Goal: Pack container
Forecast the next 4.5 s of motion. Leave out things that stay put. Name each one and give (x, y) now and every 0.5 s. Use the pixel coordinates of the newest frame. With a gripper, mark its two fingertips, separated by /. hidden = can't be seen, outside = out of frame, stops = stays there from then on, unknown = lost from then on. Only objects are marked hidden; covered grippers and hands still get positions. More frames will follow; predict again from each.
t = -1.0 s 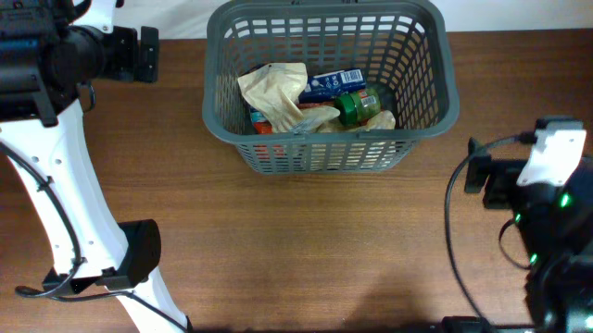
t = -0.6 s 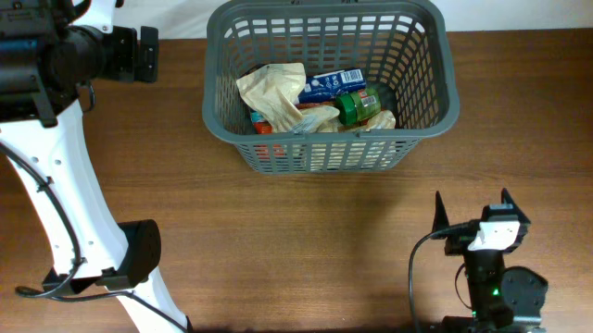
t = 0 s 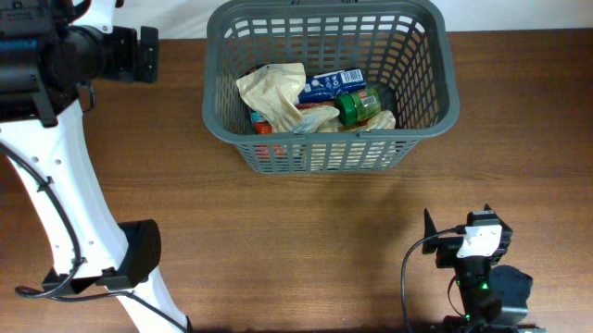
left gripper: outside outside outside outside (146, 182)/(212, 193) (162, 197)/(221, 208) stops

